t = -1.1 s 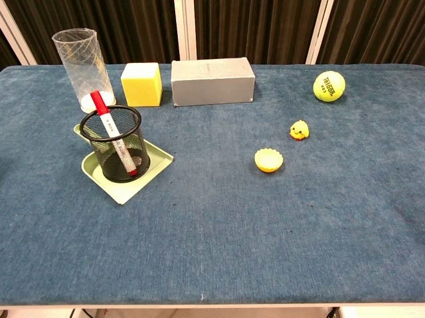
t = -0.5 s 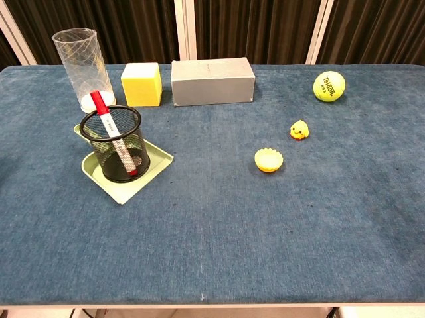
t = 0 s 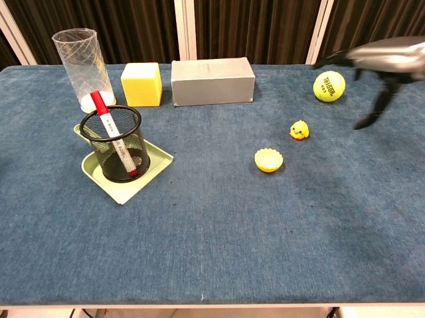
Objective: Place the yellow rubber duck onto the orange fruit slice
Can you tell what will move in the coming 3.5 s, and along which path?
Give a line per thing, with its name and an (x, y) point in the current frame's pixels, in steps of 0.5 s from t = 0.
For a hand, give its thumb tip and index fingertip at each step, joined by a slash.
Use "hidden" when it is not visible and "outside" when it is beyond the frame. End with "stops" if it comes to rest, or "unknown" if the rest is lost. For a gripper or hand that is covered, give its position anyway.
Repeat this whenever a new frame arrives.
yellow rubber duck: (299, 131) (299, 131) (299, 131) (291, 124) (277, 126) (269, 147) (268, 154) (269, 157)
five-fingered robot hand: (355, 128)/(314, 67) (308, 137)/(290, 118) (304, 138)/(291, 123) (295, 131)/(284, 118) (282, 134)/(268, 121) (279, 148)/(259, 131) (288, 139)/(257, 112) outside

